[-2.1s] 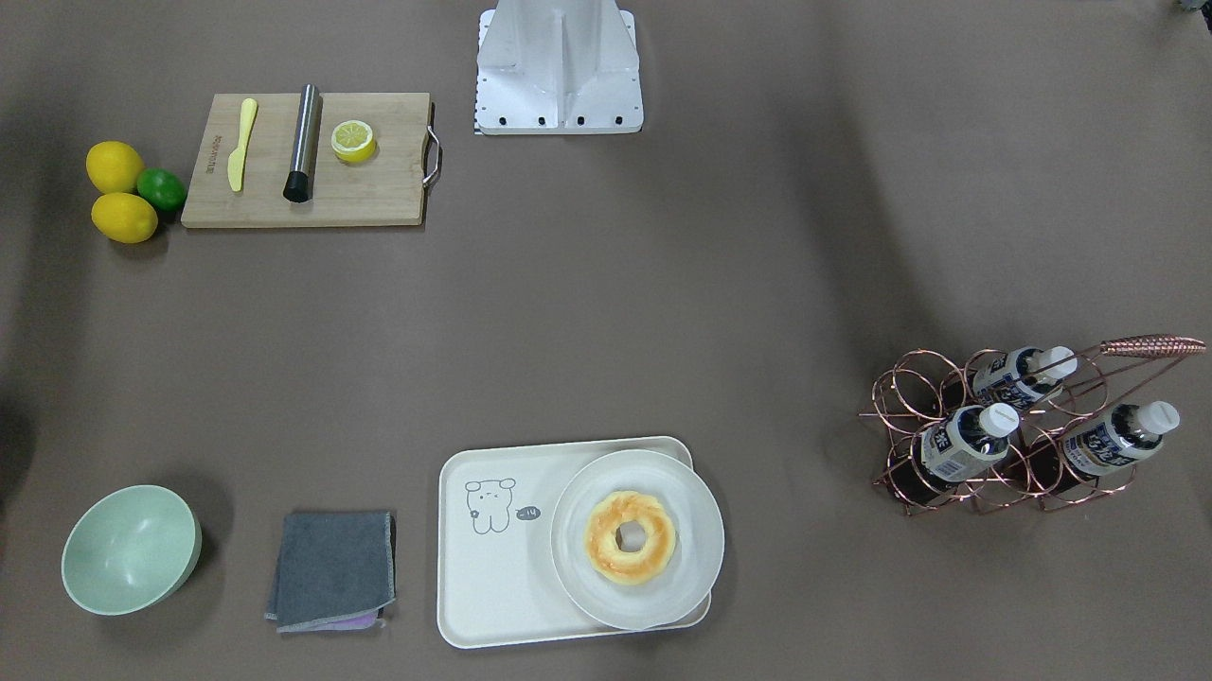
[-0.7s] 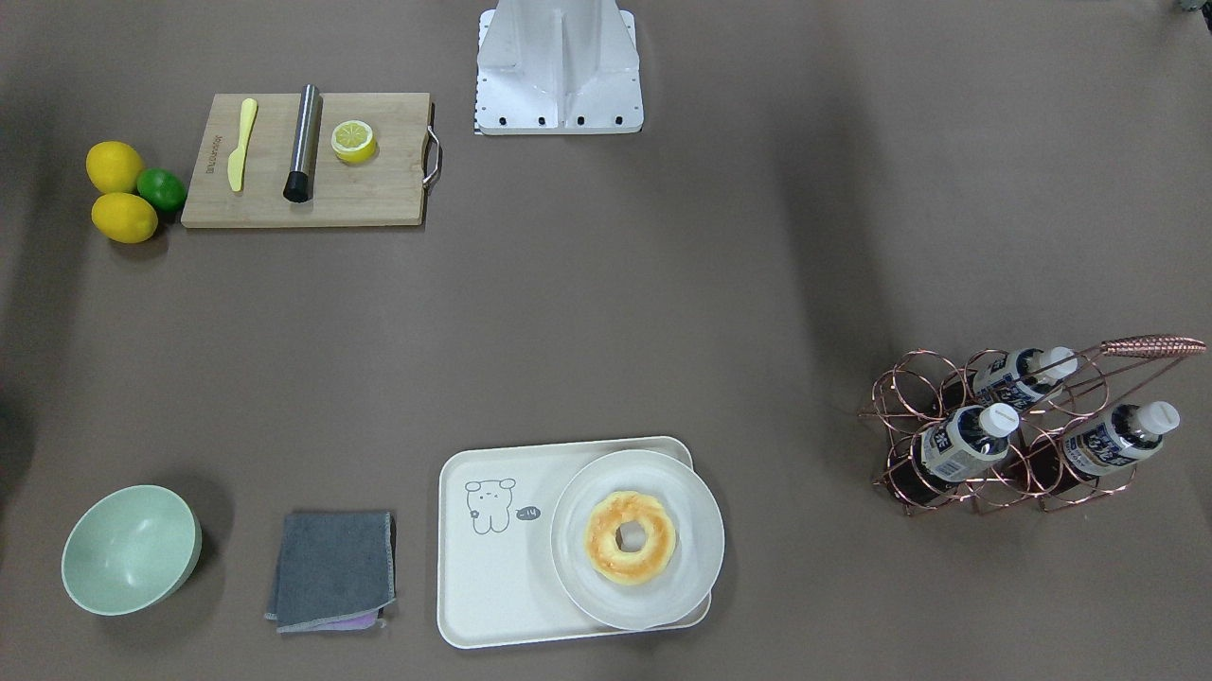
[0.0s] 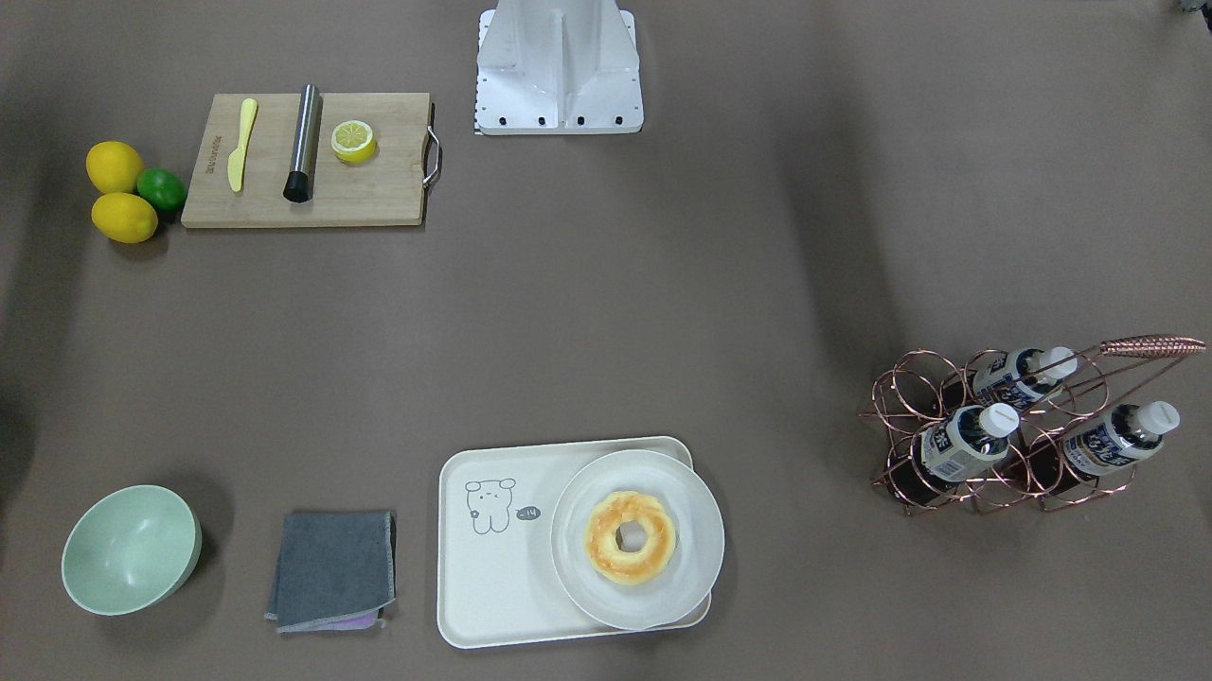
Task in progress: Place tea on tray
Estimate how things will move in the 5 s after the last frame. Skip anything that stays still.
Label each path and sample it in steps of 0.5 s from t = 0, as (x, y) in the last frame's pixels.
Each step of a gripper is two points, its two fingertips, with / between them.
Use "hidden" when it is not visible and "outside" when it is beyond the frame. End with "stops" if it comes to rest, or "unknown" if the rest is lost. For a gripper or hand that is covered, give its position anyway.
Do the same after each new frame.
robot's left gripper: outside outside outside outside/(1204, 161) outside/(1176, 160) outside/(1179, 159) outside/(1181, 160) outside/(1178, 171) (1178, 237)/(1107, 226) (1113, 318)/(1041, 307) (1095, 350)/(1026, 339)

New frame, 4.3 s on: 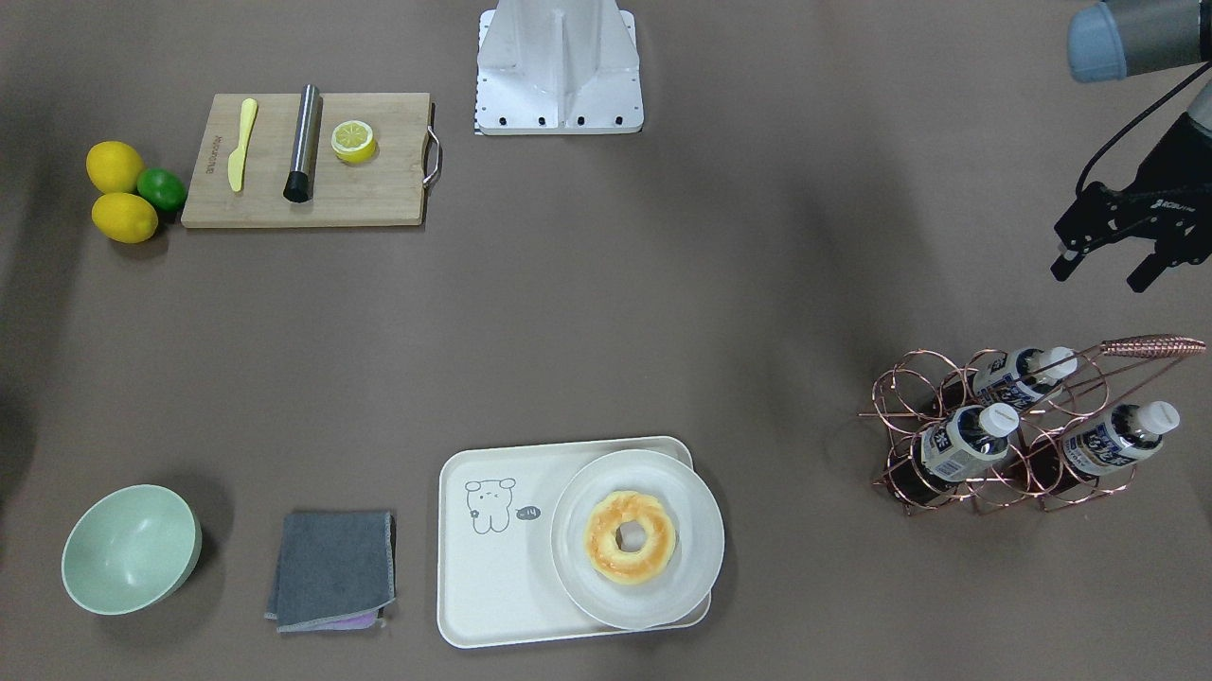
tea bottle with white cap: (1008, 380) (1008, 380) (1008, 380) (1007, 380) (1003, 380) (1030, 353) (1037, 307) (938, 257) (743, 246) (638, 263) (569, 276)
robot's left gripper: (1131, 285)/(1059, 274) (1098, 340)/(1028, 330) (1089, 360)/(1022, 349) (1078, 368)/(1025, 362) (1056, 370)/(1028, 367) (1066, 338)/(1036, 335) (1148, 272)/(1110, 269) (1008, 206)/(972, 205) (772, 206)/(740, 206) (618, 214)/(589, 216) (586, 246)/(558, 248)

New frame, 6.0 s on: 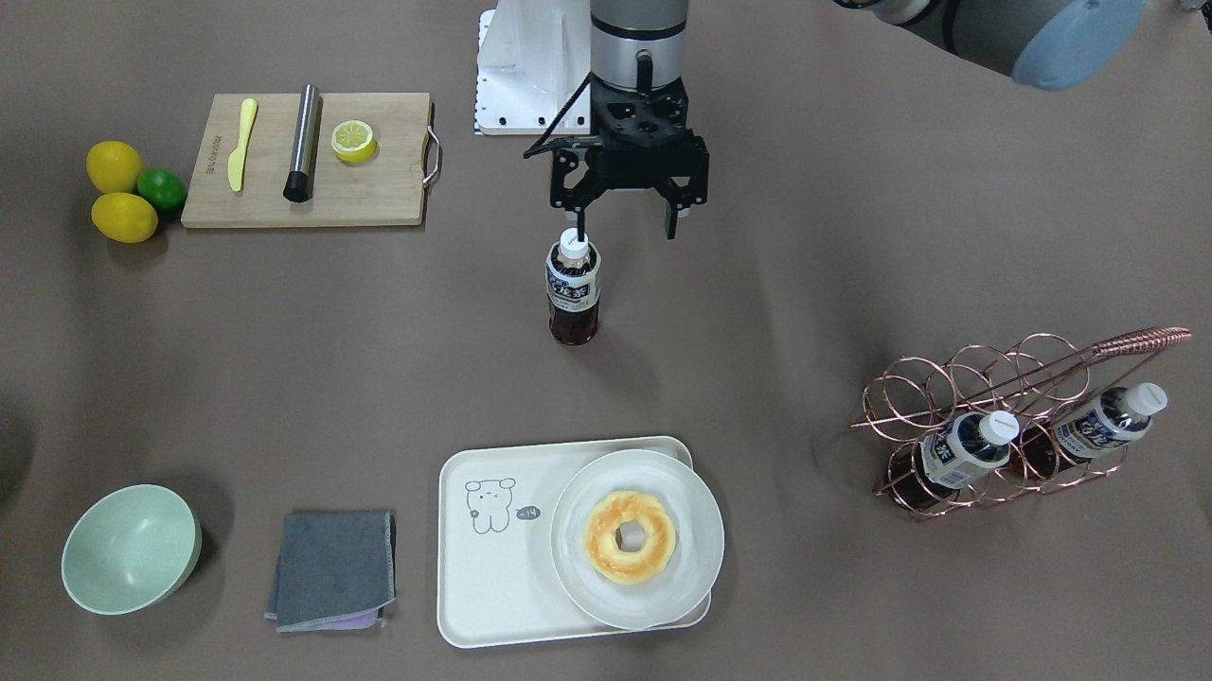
tea bottle with white cap: (574, 289) (574, 289) (574, 289) (574, 289) (574, 289) (576, 292) (571, 307) (503, 435) (471, 514) (468, 521) (466, 524)
robot's left gripper: (662, 236)/(582, 238) (822, 242)/(739, 238) (975, 265)/(887, 257) (1048, 279)/(965, 263) (1054, 276)/(973, 259) (1053, 277)/(972, 260) (1054, 277)/(974, 260) (1065, 264)/(983, 248) stops
robot's right gripper: outside (225, 238)/(146, 254) (475, 184)/(395, 194) (600, 179)/(521, 184) (624, 230)/(554, 232) (617, 247)/(573, 249) (601, 257)/(572, 259) (536, 395)/(502, 398) (505, 488)/(471, 492) (504, 500)/(470, 504) (521, 498)/(454, 507)

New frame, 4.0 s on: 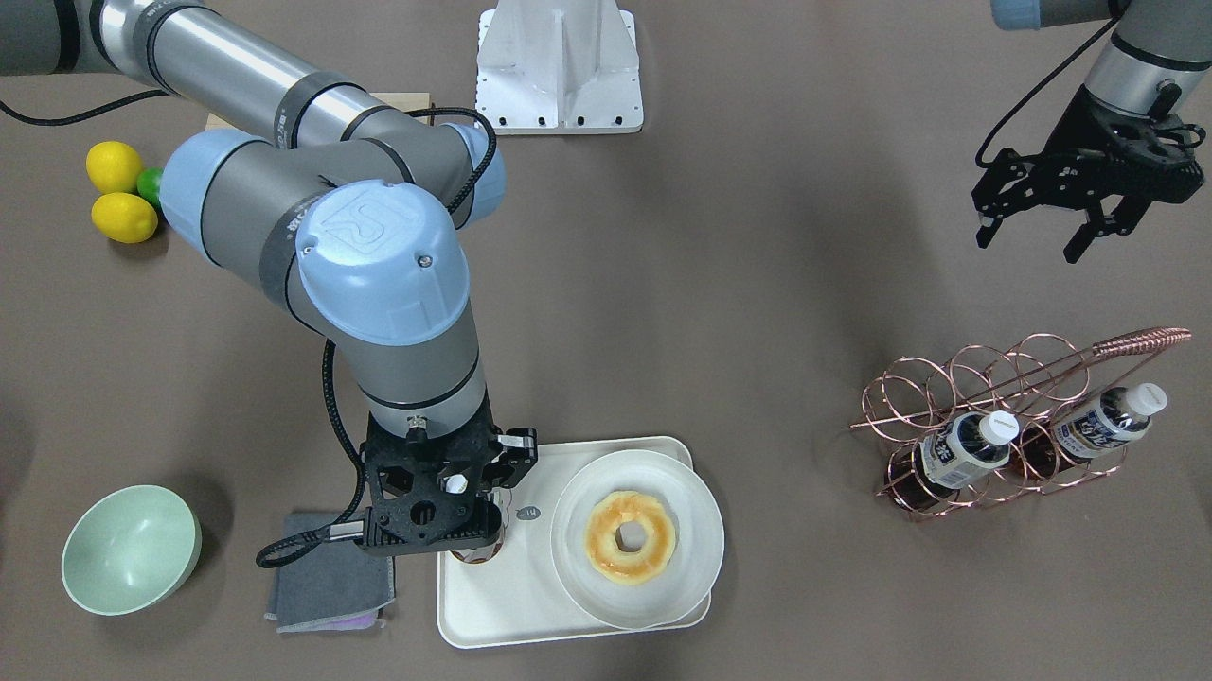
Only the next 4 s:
robot's left gripper: (1064, 259)/(982, 244) (1062, 260)/(981, 245) (1062, 259)/(981, 244) (1089, 202)/(1009, 188) (1166, 160)/(1088, 145) outside/(1147, 172) outside/(1161, 186) outside/(1192, 188) outside/(1201, 202)
robot's right gripper: (505, 489)/(470, 493) (504, 500)/(470, 504) (523, 496)/(451, 506) (413, 427)/(318, 438) (158, 330)/(60, 342) outside outside stops

